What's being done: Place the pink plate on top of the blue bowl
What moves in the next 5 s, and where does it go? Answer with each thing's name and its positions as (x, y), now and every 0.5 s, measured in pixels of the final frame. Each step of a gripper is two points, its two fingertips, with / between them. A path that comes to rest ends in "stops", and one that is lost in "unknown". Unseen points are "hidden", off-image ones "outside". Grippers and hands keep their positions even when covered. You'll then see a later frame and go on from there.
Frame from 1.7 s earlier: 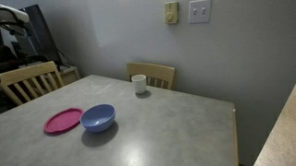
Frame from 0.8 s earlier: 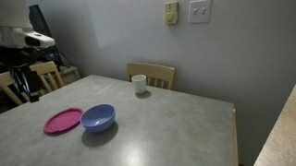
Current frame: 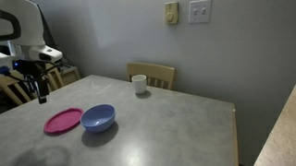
gripper: (44, 102)/(34, 92) (60, 91)/(58, 80) (68, 97)/(72, 88) (64, 101)/(70, 91) (64, 108)/(69, 99) (66, 110)/(68, 101) (67, 110)/(70, 102) (71, 111)/(77, 104) (78, 112)/(83, 105) (80, 111)/(84, 103) (79, 110)/(81, 103)

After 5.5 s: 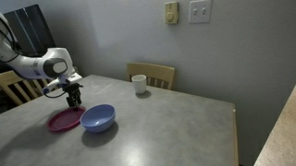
pink plate: (68, 119) (69, 117) (70, 116) (71, 116) (72, 113) (74, 108) (74, 102) (76, 97) (83, 98) (89, 101) (91, 103)
gripper: (77, 110)/(79, 103) (76, 109)/(78, 104) (75, 107)/(76, 105) (75, 107)/(76, 106) (76, 104)/(76, 103) (76, 97)/(77, 96) (77, 91)/(78, 91) (80, 87)/(81, 87) (88, 88)/(88, 88) (94, 90)/(95, 90) (95, 93)/(96, 93)

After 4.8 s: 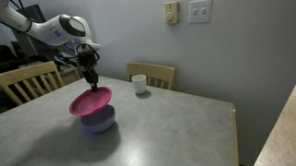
pink plate: (91, 101) (91, 106) (94, 107) (97, 110) (97, 111) stops
gripper: (95, 91)/(96, 91) (96, 95)/(96, 95) (98, 97)/(98, 97) (100, 100)/(100, 100) (100, 101)/(100, 101) (100, 102)/(101, 102) (100, 103)/(101, 103) (99, 102)/(102, 102) (91, 94)/(96, 95) (78, 85)/(86, 84) (67, 76)/(77, 76)

